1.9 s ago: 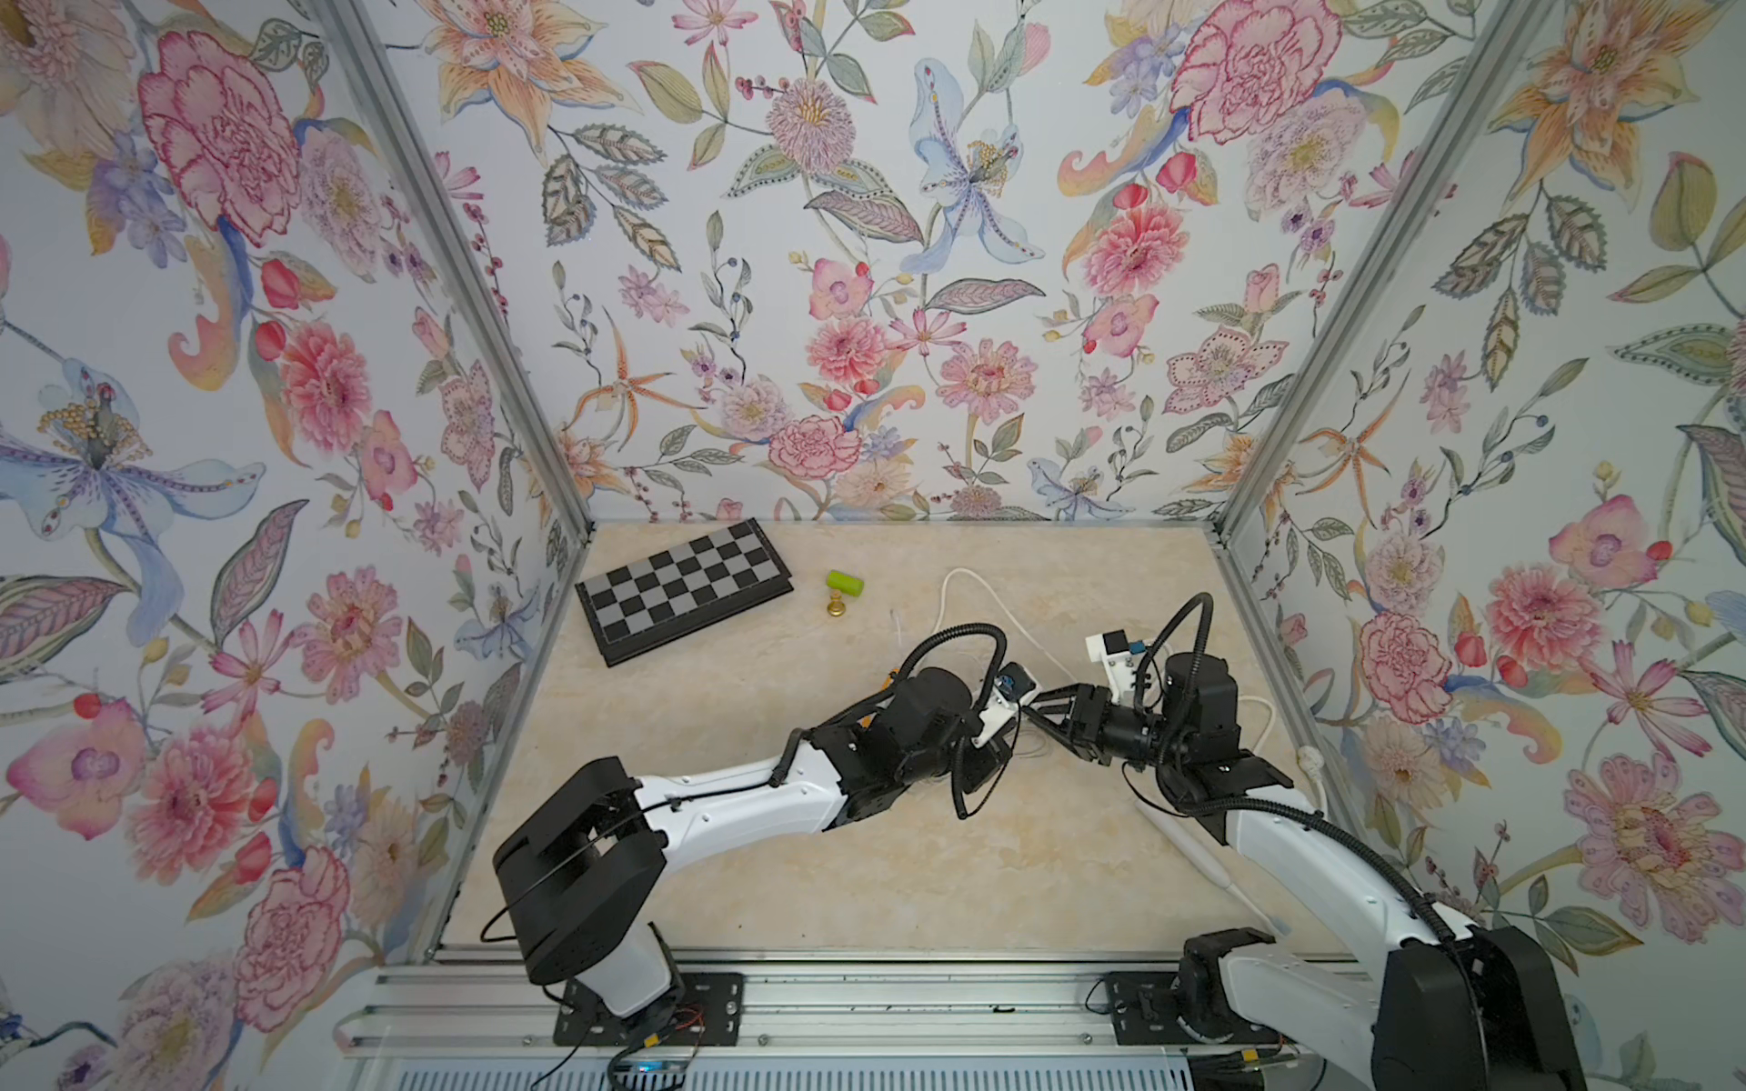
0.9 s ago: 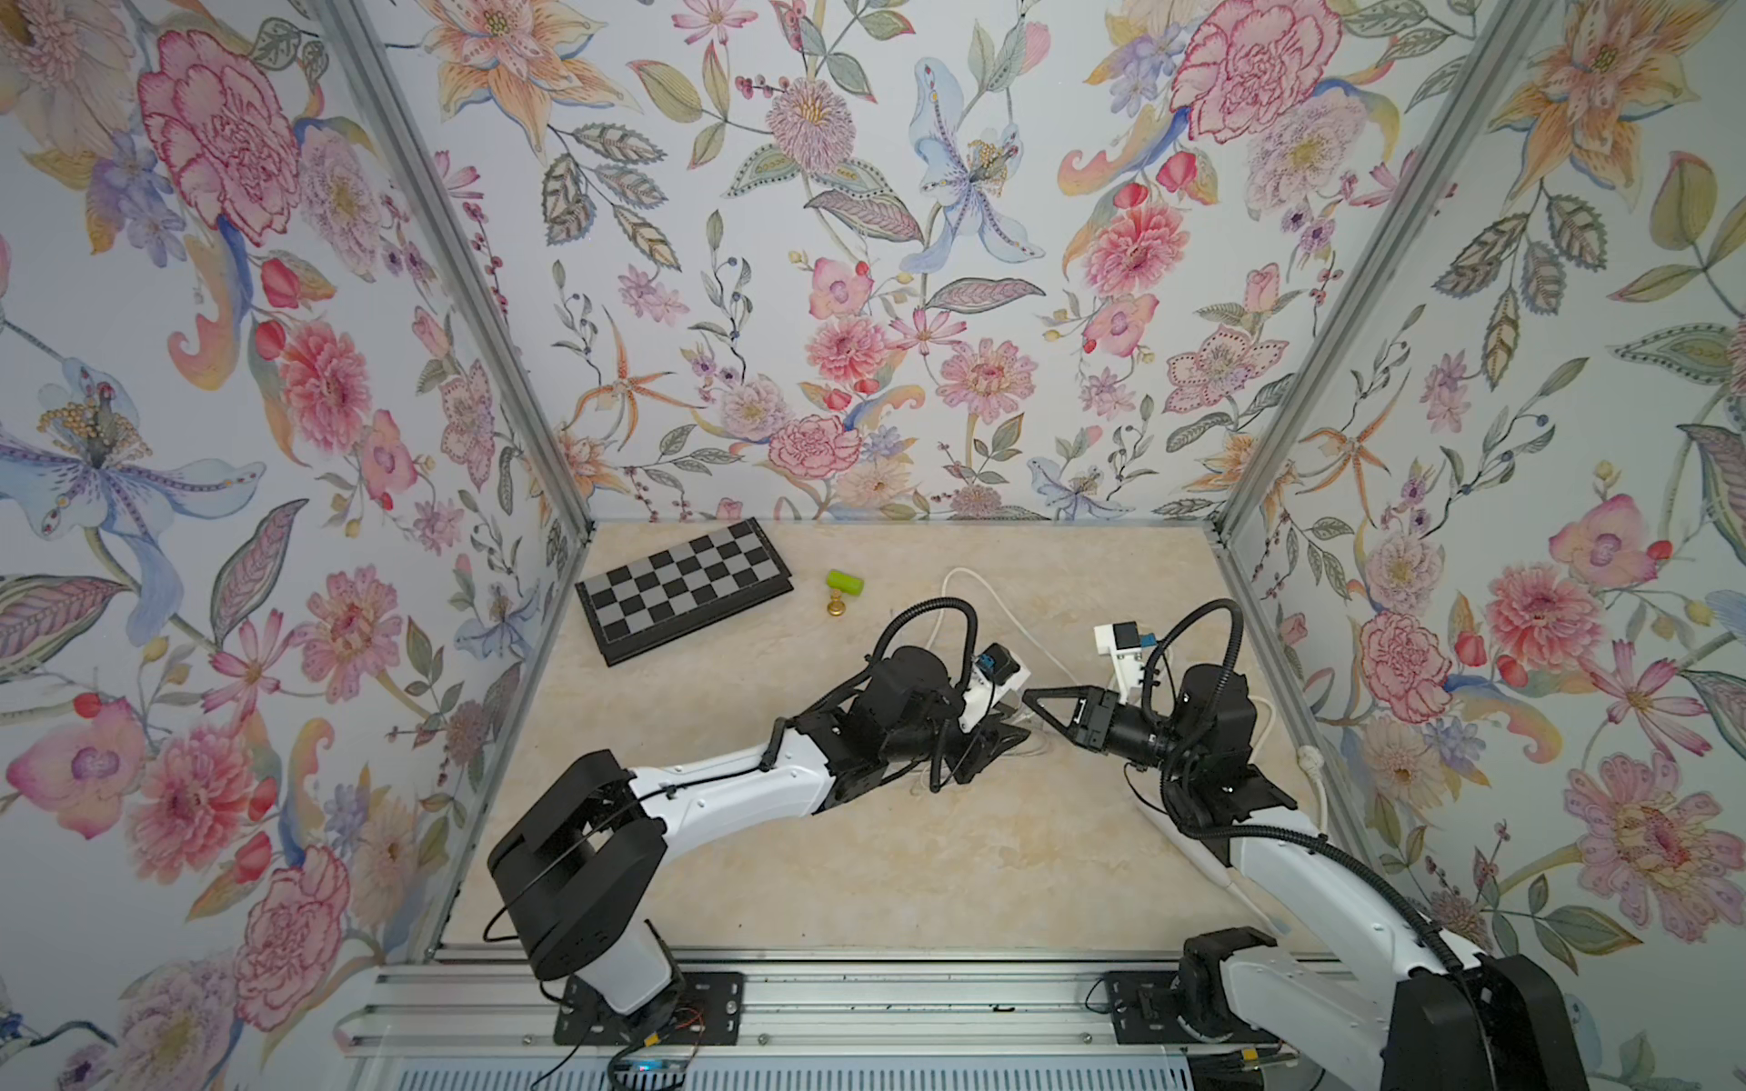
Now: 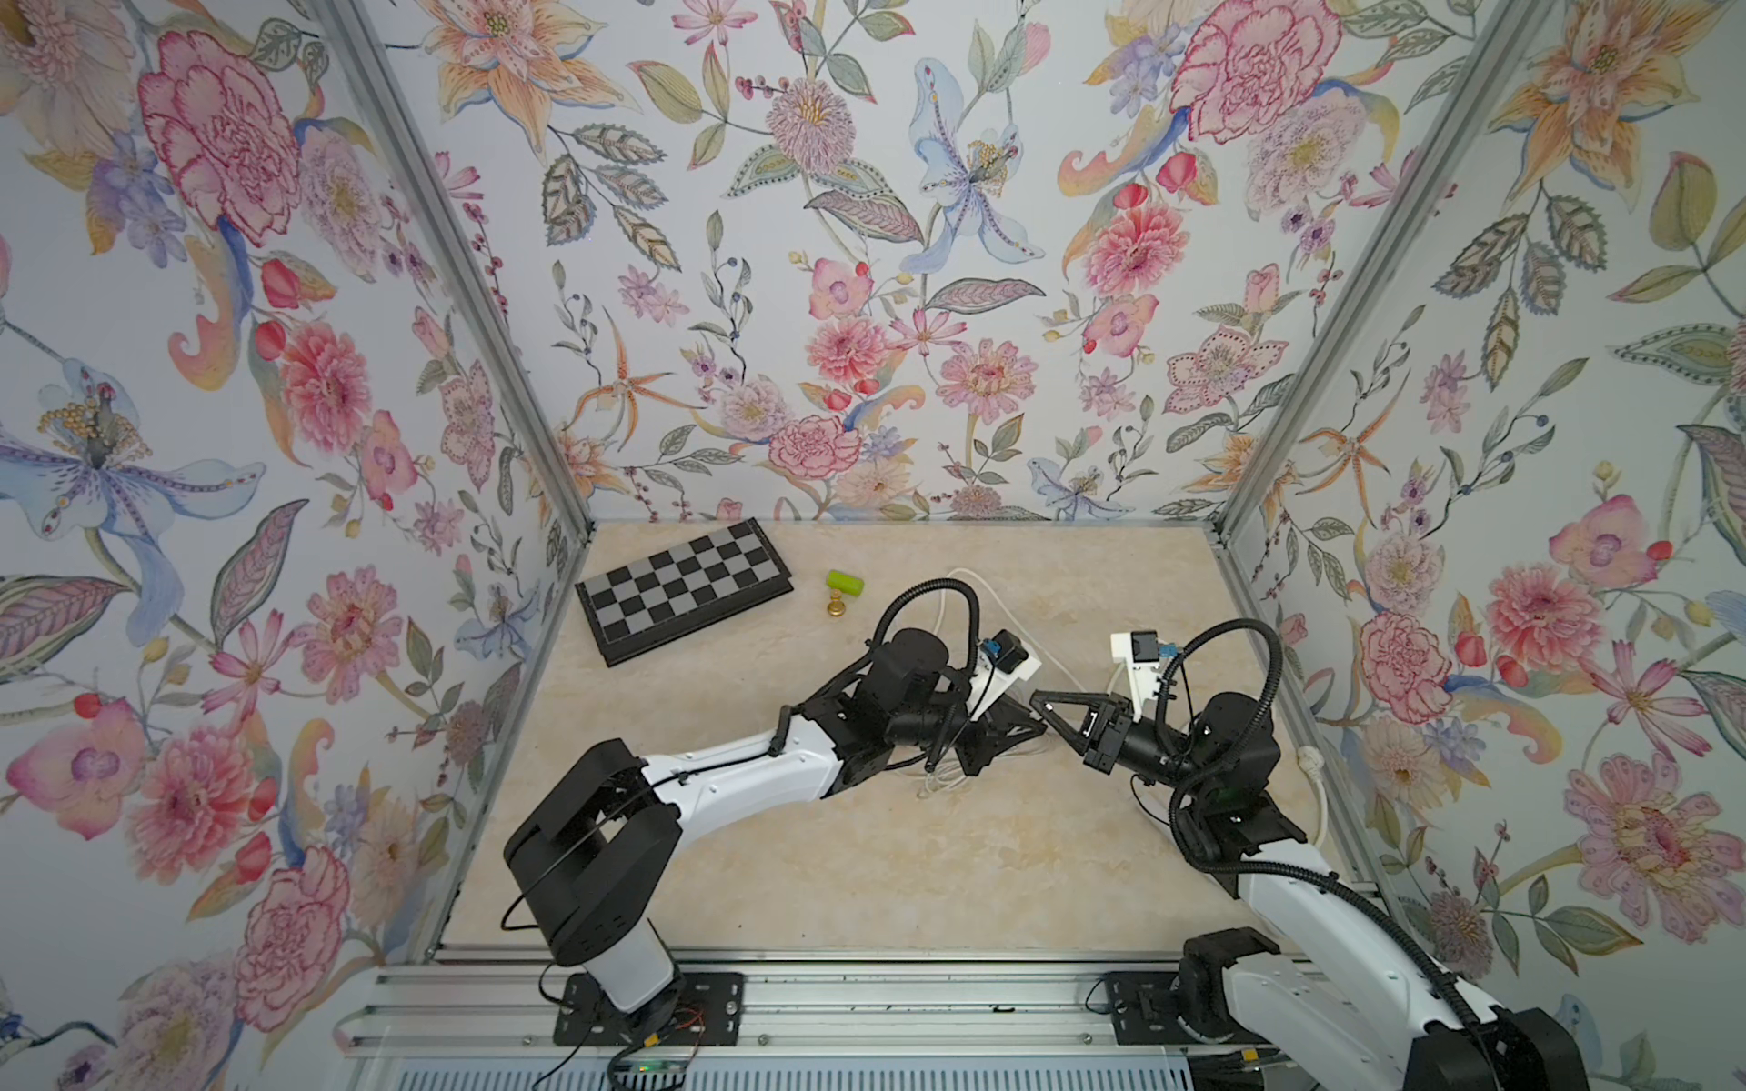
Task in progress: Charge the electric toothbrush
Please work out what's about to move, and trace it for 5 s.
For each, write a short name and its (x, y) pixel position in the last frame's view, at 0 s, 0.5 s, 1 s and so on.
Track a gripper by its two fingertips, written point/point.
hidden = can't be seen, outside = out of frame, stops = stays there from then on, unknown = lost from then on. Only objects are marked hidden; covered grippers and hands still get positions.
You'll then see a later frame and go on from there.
white electric toothbrush: (1203, 859) (1203, 859) (1203, 859) (1203, 859) (1203, 859) (1202, 849) (1197, 822) (1193, 786) (1172, 713) (1133, 617) (1120, 581)
robot's left gripper: (1041, 720)/(1044, 727) (1040, 720)/(1042, 725) (1006, 706)/(1009, 709) (993, 728)/(996, 732) (990, 734)/(993, 738) (989, 735)/(992, 739) (990, 735)/(992, 739) (1001, 730)/(1004, 734) (1025, 723)/(1027, 727) (1051, 694)/(1053, 696) (1063, 690)/(1064, 692)
robot's right gripper: (1032, 699)/(1033, 698) (1032, 702)/(1035, 699) (1120, 691)/(1158, 730) (1156, 798)/(1187, 865) (1176, 809)/(1196, 877) (1176, 823)/(1192, 873) (1163, 812)/(1175, 835) (1166, 786)/(1175, 802) (1159, 725)/(1167, 740) (1118, 598)/(1117, 607) (1113, 575)/(1107, 580)

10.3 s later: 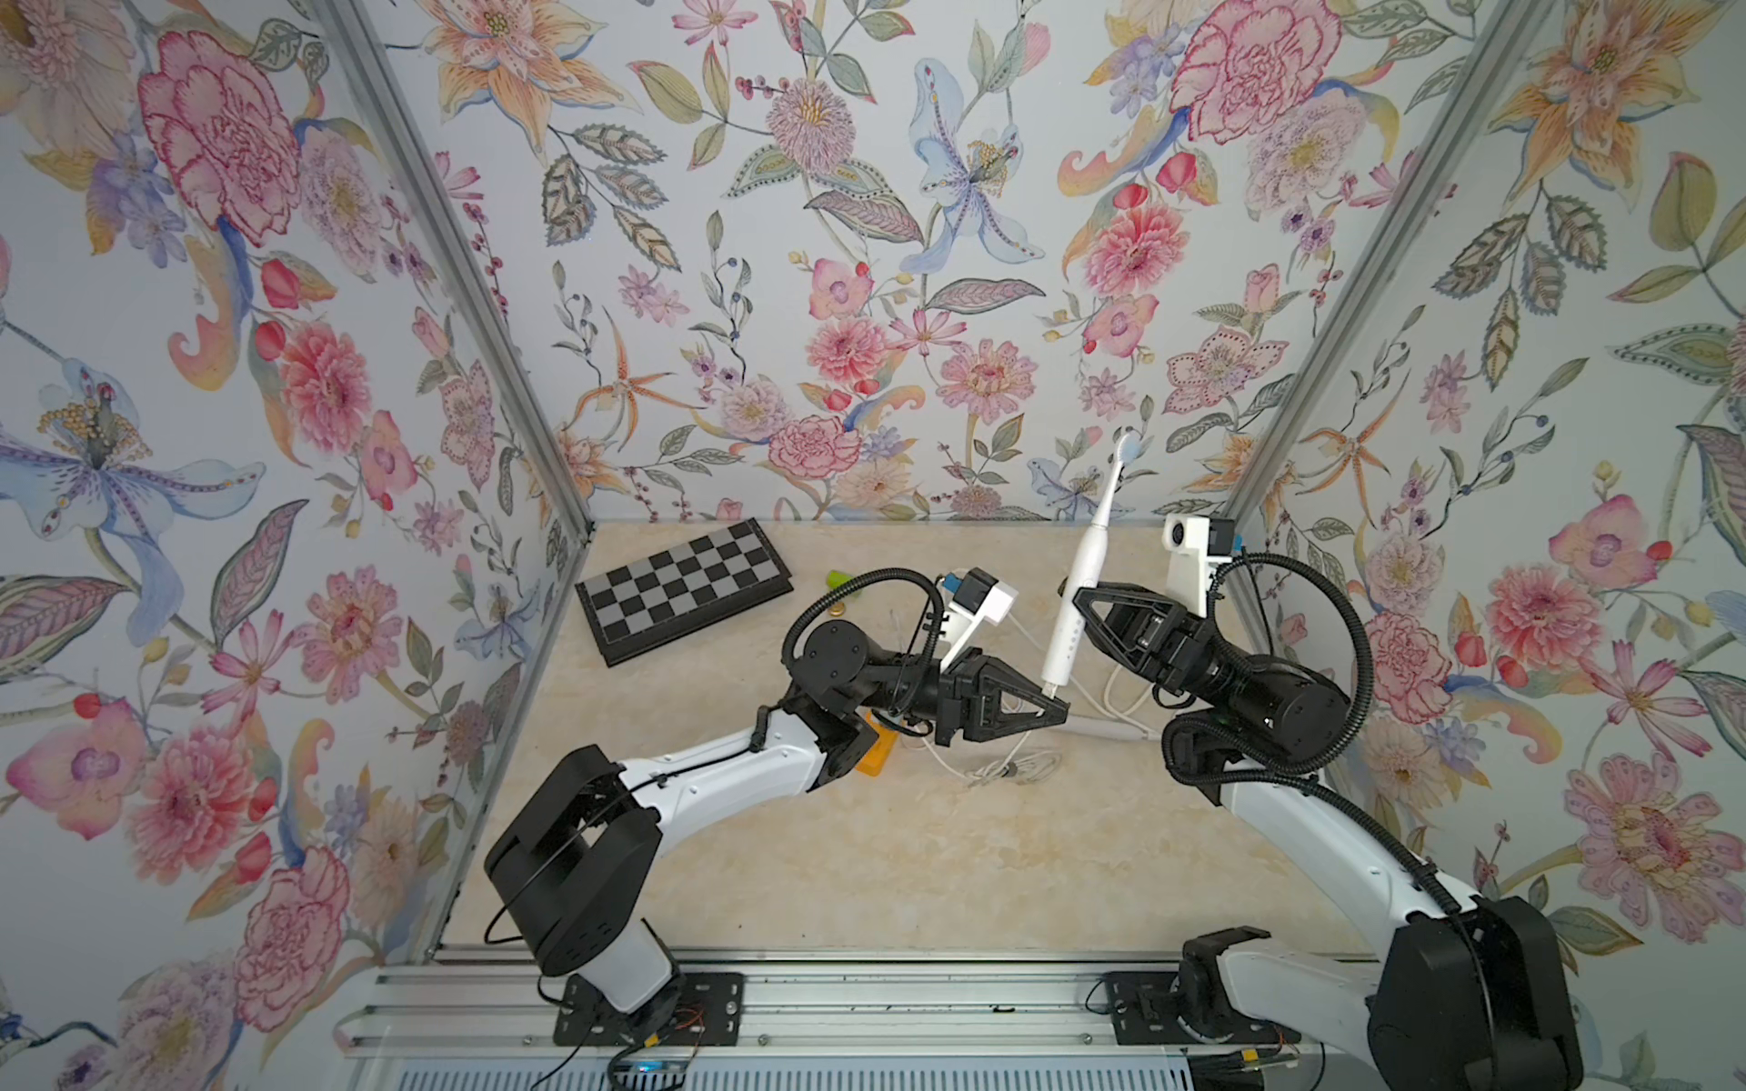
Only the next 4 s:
white electric toothbrush: (1086, 570) (1094, 565) (1110, 570) (1157, 652) (1142, 734) (1127, 816) stops
white charging cable: (993, 753) (993, 753) (988, 753) (996, 769) (994, 791) (993, 813) stops
robot's left gripper: (1064, 708)/(1063, 710) (1058, 699)/(1058, 701) (1040, 656)/(1043, 666) (940, 651)/(971, 671) (896, 641)/(938, 662) (875, 634)/(924, 655) (679, 602)/(757, 588) (605, 689)/(673, 675) (603, 680)/(676, 667)
robot's right gripper: (1073, 597)/(1061, 590) (1076, 594)/(1065, 588) (1094, 586)/(1087, 579) (1135, 651)/(1140, 661) (1105, 800)/(1112, 816) (1111, 798)/(1128, 840) (1165, 687)/(1225, 741) (1134, 683)/(1204, 697) (1117, 679)/(1185, 684)

